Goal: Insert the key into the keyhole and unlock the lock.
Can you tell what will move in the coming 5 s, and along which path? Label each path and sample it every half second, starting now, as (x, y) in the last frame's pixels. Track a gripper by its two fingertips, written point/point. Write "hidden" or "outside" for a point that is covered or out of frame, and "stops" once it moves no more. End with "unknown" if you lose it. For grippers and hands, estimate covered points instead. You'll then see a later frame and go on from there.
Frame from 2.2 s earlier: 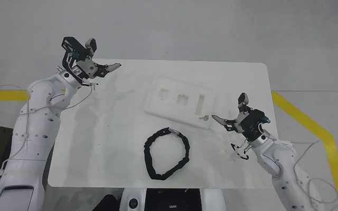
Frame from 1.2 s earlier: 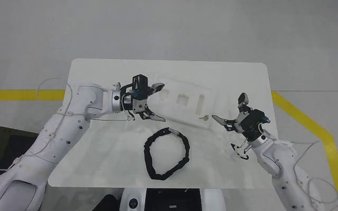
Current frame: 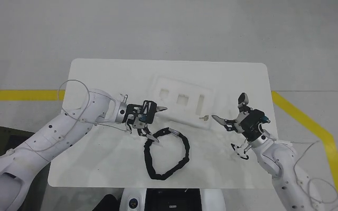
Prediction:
black chain lock: (166, 154) (166, 154) (166, 154) (166, 154) (166, 154) (167, 154) (167, 152) (165, 149) (162, 147) stops
robot's left gripper: (166, 108)/(158, 143) (174, 125)/(160, 157) (177, 122)/(163, 153) (179, 125)/(168, 149) (178, 127)/(171, 142) (176, 129)/(173, 137) (178, 129)/(178, 131) (173, 124)/(172, 126) (164, 123)/(164, 125) (161, 124)/(161, 126) (163, 126)/(163, 128)
robot's right gripper: (211, 118)/(237, 94) (211, 118)/(237, 94) (211, 118)/(237, 94) (211, 118)/(237, 94) (211, 118)/(237, 94) (211, 118)/(237, 94) (211, 118)/(237, 94) (211, 118)/(237, 94) (210, 117)/(237, 93) (208, 115)/(230, 99) (204, 121)/(219, 110)

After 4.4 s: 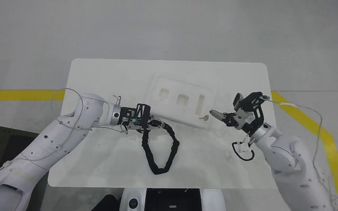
small metal key: (204, 118) (204, 118) (205, 118) (205, 118) (206, 117) (207, 114) (209, 112) (204, 114) (197, 118) (190, 122) (184, 127)
white foam tray: (180, 102) (180, 102) (180, 102) (180, 102) (180, 101) (181, 100) (182, 99) (184, 98) (186, 97) (189, 97) (189, 97)
robot's left gripper: (161, 124)/(161, 126) (163, 126)/(163, 128) (165, 127)/(165, 128) (166, 125)/(166, 127) (166, 125)/(166, 127) (166, 125)/(166, 127) (167, 126)/(166, 128) (168, 127)/(167, 129) (168, 127)/(168, 129) (171, 120)/(171, 122) (173, 124)/(173, 126)
robot's right gripper: (209, 113)/(232, 96) (203, 123)/(219, 110) (202, 119)/(216, 111) (199, 117)/(207, 114) (200, 119)/(206, 116) (203, 116)/(203, 116) (209, 111)/(210, 111) (218, 106)/(219, 106) (211, 107)/(211, 107) (197, 120)/(197, 120) (188, 128)/(188, 127)

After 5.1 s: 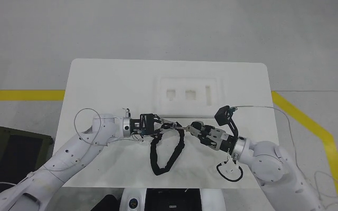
robot's right gripper: (188, 127)/(188, 127) (188, 127)/(188, 127) (189, 130)/(189, 130) (188, 132)/(188, 132) (183, 131)/(184, 131) (182, 130)/(183, 129) (181, 129)/(182, 129) (181, 129)/(182, 129) (180, 129)/(180, 128) (177, 128)/(177, 128) (167, 136)/(185, 121)

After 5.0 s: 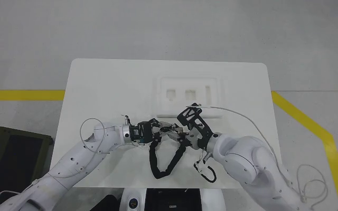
robot's right gripper: (167, 136)/(185, 121) (177, 143)/(196, 112) (184, 153)/(193, 115) (184, 153)/(193, 115) (189, 145)/(193, 107) (185, 141)/(184, 117) (181, 135)/(180, 124) (180, 131)/(180, 131) (177, 132)/(177, 131) (175, 132)/(175, 132) (174, 138)/(176, 128)

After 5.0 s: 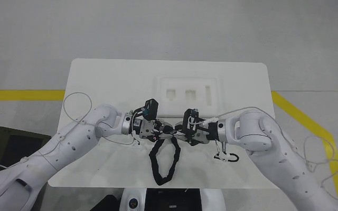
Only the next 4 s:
black chain lock: (165, 155) (165, 151) (158, 141) (151, 139) stops
small metal key: (178, 132) (177, 118) (154, 100) (139, 98) (140, 98) (143, 101) stops
robot's left gripper: (174, 133)/(173, 135) (169, 124)/(169, 125) (148, 108)/(149, 110) (132, 107)/(133, 109) (130, 106)/(132, 107) (128, 100)/(139, 114) (116, 80)/(137, 106) (73, 73)/(105, 93) (72, 69)/(102, 90)
robot's right gripper: (174, 138)/(176, 128) (181, 148)/(190, 109) (195, 134)/(217, 103) (209, 126)/(237, 101) stops

